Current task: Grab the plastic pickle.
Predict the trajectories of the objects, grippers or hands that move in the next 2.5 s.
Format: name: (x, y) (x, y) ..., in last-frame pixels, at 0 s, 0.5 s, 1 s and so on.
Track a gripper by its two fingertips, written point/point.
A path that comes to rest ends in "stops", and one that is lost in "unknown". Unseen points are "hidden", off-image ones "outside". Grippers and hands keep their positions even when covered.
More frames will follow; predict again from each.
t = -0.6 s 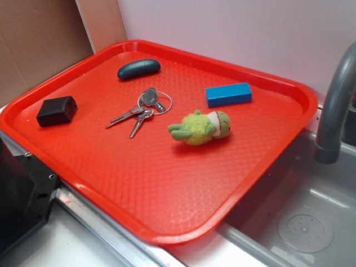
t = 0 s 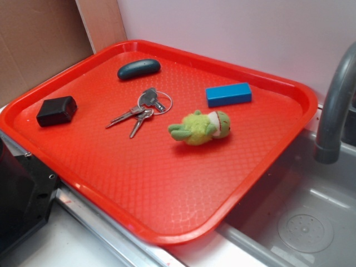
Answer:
robot's right gripper: outside outside/(120, 0) (110, 36)/(110, 54) (125, 36)/(130, 48) (134, 64)/(140, 78) (133, 73)/(139, 84)

